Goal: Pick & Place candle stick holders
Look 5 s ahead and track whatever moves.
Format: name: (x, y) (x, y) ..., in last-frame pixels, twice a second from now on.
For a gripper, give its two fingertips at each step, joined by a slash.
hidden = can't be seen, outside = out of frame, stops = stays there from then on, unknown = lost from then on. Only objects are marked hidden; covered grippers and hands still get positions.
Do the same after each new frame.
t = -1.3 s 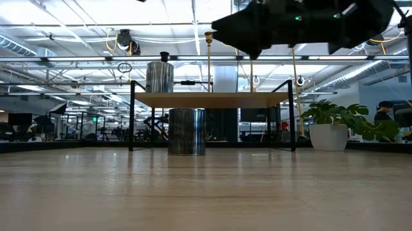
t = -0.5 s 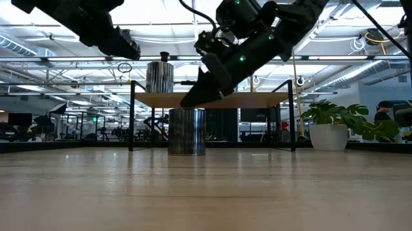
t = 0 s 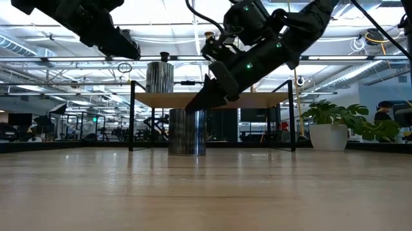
ribbed silver cylindrical candle holder: (187, 132) (190, 132) (193, 132) (197, 132) (208, 131) (227, 82) (252, 53) (262, 65) (261, 77) stops
robot's left gripper: (140, 57)/(137, 53) (140, 56)/(137, 53) (140, 57)/(137, 53) (140, 56)/(137, 53) (141, 56)/(137, 52) (140, 56)/(137, 53) (148, 44)/(144, 40) (150, 40)/(146, 35) (149, 40)/(146, 35) (149, 40)/(146, 35) (148, 43)/(145, 38)
robot's right gripper: (196, 112)/(198, 111) (198, 115)/(198, 114) (199, 114)/(199, 114) (205, 114)/(205, 113) (209, 116)/(209, 116) (229, 60)/(229, 60) (260, 26)/(260, 26) (260, 54)/(260, 54) (257, 59)/(257, 60) (254, 57)/(255, 58) (253, 29)/(253, 33)

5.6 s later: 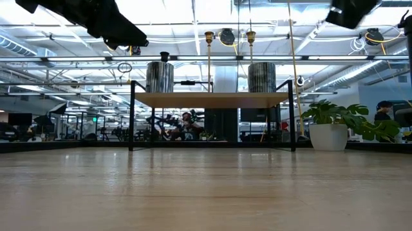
ribbed silver cylindrical candle holder: hidden hidden hidden (404, 101) (338, 76) (227, 34) (216, 51) (221, 73) (218, 74) (215, 75) (214, 76)
robot's left gripper: (148, 43)/(145, 38) (152, 36)/(149, 32) (153, 32)/(150, 29) (153, 32)/(150, 29) (154, 29)/(151, 26) (155, 27)/(152, 23) (155, 28)/(152, 23) (154, 28)/(152, 24) (154, 28)/(152, 24) (157, 24)/(156, 20) (156, 29)/(154, 25)
robot's right gripper: (353, 9)/(344, 24) outside outside outside (297, 1)/(297, 1) (242, 11)/(242, 11) (221, 50)/(221, 50) (229, 63)/(229, 63) (226, 60)/(225, 60) (222, 47)/(222, 47) (221, 66)/(221, 66)

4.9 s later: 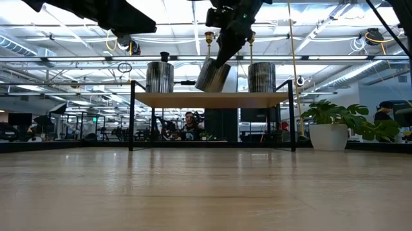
robot's left gripper: (156, 28)/(154, 24) (156, 30)/(154, 26) (156, 30)/(154, 26) (156, 30)/(154, 26) (156, 30)/(154, 26) (154, 34)/(152, 30) (137, 22)/(135, 17) (111, 28)/(109, 24) (106, 48)/(102, 44) (106, 66)/(104, 63) (106, 67)/(104, 63)
robot's right gripper: (221, 66)/(221, 66) (219, 62)/(219, 62) (225, 62)/(224, 62) (225, 63)/(225, 63) (217, 63)/(217, 63) (213, 57)/(213, 57) (243, 23)/(241, 24) (293, 24)/(291, 25) (315, 45)/(313, 46) (312, 72)/(311, 73) (310, 78)/(309, 79)

